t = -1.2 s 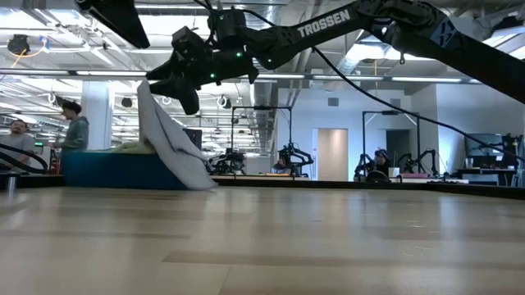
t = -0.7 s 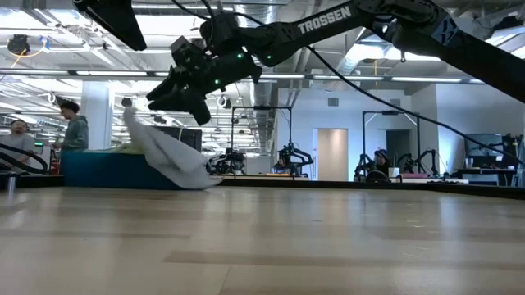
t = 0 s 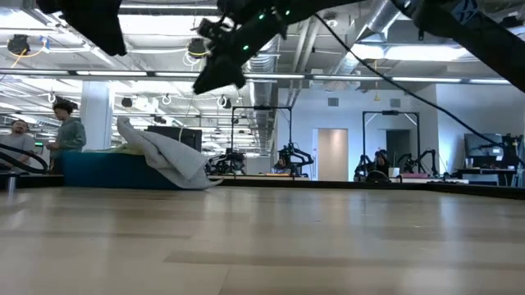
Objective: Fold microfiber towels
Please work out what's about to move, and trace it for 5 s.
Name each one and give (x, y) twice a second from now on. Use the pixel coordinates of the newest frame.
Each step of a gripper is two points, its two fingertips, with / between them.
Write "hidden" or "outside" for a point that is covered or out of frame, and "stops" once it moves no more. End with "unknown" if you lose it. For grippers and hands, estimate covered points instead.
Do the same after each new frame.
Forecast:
gray microfiber towel: (171, 157) (171, 157) (171, 157) (170, 157) (167, 152) (163, 144) (147, 137) (134, 136) (131, 139) (130, 143) (130, 145)
robot's left gripper: (115, 54)/(123, 55) (94, 66)/(106, 63) (108, 106)/(122, 101) (120, 125)/(134, 121) (131, 140)/(138, 139) (143, 110)/(143, 110) (129, 110)/(129, 110) (119, 118)/(120, 118) (115, 117)/(124, 120) (129, 78)/(133, 79) (148, 33)/(148, 33)
robot's right gripper: (191, 94)/(190, 89) (243, 57)/(239, 56) (268, 3)/(264, 4) outside/(268, 0) (275, 1)/(270, 3) (275, 1)/(270, 3) (275, 2)/(271, 3) (275, 2)/(271, 3) (279, 5)/(274, 6) outside outside

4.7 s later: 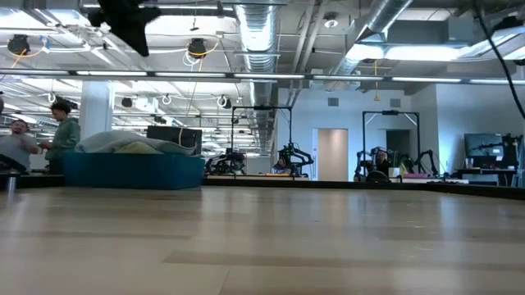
robot's left gripper: (145, 59)/(145, 59) (150, 16)/(150, 16) outside (126, 11)/(126, 11) (122, 44)/(122, 44) (124, 67)/(124, 67) (126, 75)/(126, 75) stops
robot's right gripper: outside outside outside outside outside outside (458, 33)/(456, 34) (442, 56)/(440, 57) (435, 60)/(432, 61) stops

